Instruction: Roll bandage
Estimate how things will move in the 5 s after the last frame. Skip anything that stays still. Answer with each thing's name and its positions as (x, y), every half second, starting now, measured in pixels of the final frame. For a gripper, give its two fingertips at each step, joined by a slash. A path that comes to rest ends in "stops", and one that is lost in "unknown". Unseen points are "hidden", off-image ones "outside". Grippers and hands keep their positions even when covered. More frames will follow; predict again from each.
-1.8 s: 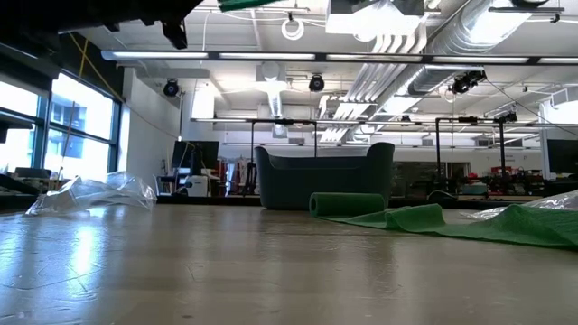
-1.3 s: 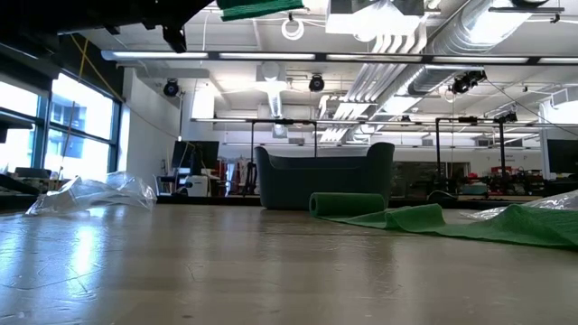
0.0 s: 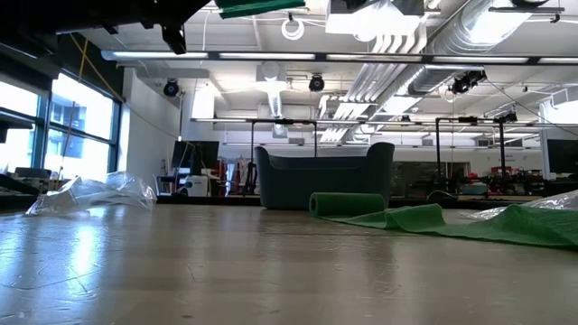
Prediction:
robot's left gripper: outside outside outside outside outside (230, 12)/(229, 3) outside outside outside outside outside

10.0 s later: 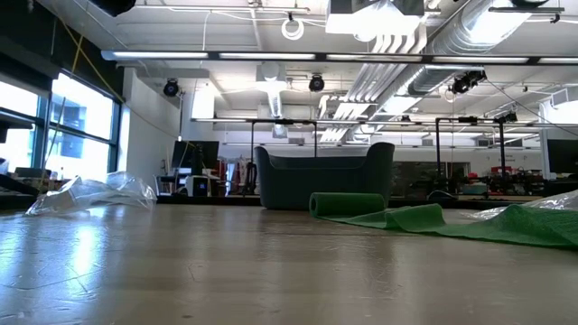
teal bandage roll: hidden hidden hidden hidden hidden hidden (285, 4) (257, 62) (226, 158) (228, 194) (229, 201)
robot's left gripper: outside outside outside outside outside outside (247, 16)/outside (210, 7)/outside (199, 63)/(203, 55) (140, 110)/(146, 105) (91, 122)/(93, 115)
robot's right gripper: outside outside outside outside outside outside outside (292, 47)/(292, 47) (262, 158)/(262, 158) (268, 183)/(268, 183) (276, 163)/(267, 170)

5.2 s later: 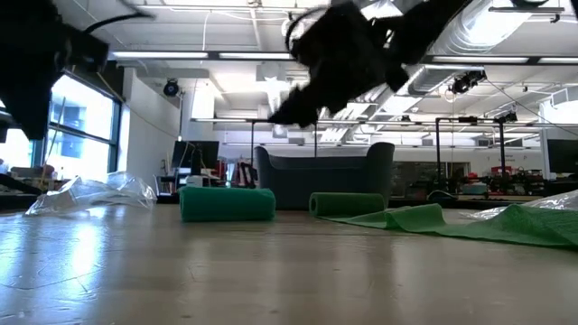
clear plastic zip bag: (95, 194) (95, 194) (151, 196) (165, 197) (162, 191) (98, 194) (98, 194) (99, 190) (114, 188) (190, 151) (190, 158)
robot's left gripper: (37, 137)/(42, 137) (39, 192)/(47, 195) (143, 164)/(147, 162) (126, 176)/(121, 179) (131, 227)/(131, 227) (156, 147)/(156, 147) (109, 176)/(109, 174) (77, 223)/(75, 228) (126, 170)/(126, 170) (188, 98)/(188, 98) (195, 104)/(195, 104)
robot's right gripper: (283, 104)/(272, 114) outside/(300, 8) (327, 0)/(305, 17) (324, 6)/(304, 22) (324, 6)/(304, 22) (291, 45)/(276, 50) (268, 73)/(256, 75) (271, 77)/(258, 79) (272, 79)/(259, 81) (258, 53)/(248, 55) (217, 93)/(213, 91)

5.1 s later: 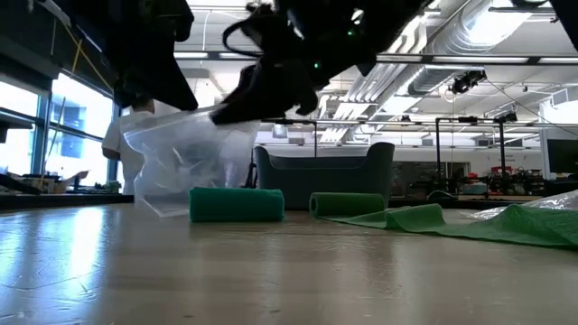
clear plastic zip bag: (190, 159) (188, 162) (253, 130) (303, 85) (319, 73) (319, 77) (319, 83) (318, 90) (318, 97) stops
robot's left gripper: (195, 109)/(195, 109) (195, 107)/(195, 106) (189, 74)/(190, 68) outside outside (289, 5)/(290, 4) (289, 22)/(289, 22) (291, 21)/(291, 21) (290, 23)/(291, 23) (289, 28)/(289, 28) (272, 30)/(272, 30)
robot's right gripper: (217, 120)/(214, 116) (219, 149)/(219, 148) (282, 113)/(282, 113) (337, 57)/(337, 57) (342, 52)/(342, 52) (340, 56)/(340, 56) (351, 75)/(350, 76) outside/(329, 5) (288, 37)/(288, 38) (296, 40)/(295, 41) (333, 55)/(332, 55)

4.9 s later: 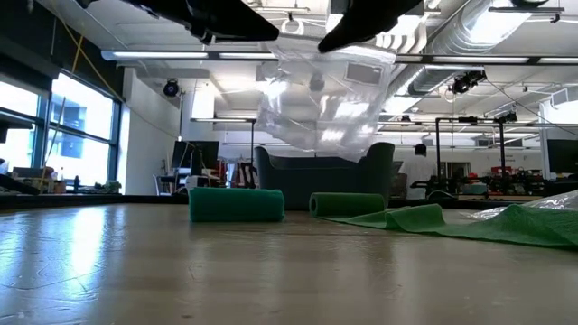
clear plastic zip bag: (325, 96) (310, 102) (299, 106) (298, 108) (295, 109) (292, 110) (285, 108) (268, 101) (281, 105) (259, 89) (267, 95)
robot's left gripper: (277, 34)/(277, 34) (261, 33)/(261, 33) (259, 38)/(259, 38) (260, 37)/(260, 37) (259, 38)/(259, 38) (259, 39)/(259, 39) (259, 39)/(259, 39) (259, 38)/(259, 38) (263, 29)/(263, 29) (268, 15)/(268, 13) (245, 33)/(254, 27)
robot's right gripper: (323, 51)/(323, 51) (354, 64)/(353, 65) (340, 23)/(335, 30) (301, 48)/(299, 53) (304, 60)/(300, 66) (308, 34)/(303, 41) (303, 66)/(299, 71) (305, 61)/(303, 64) (306, 59)/(302, 61) (287, 92)/(287, 92) (305, 91)/(305, 91)

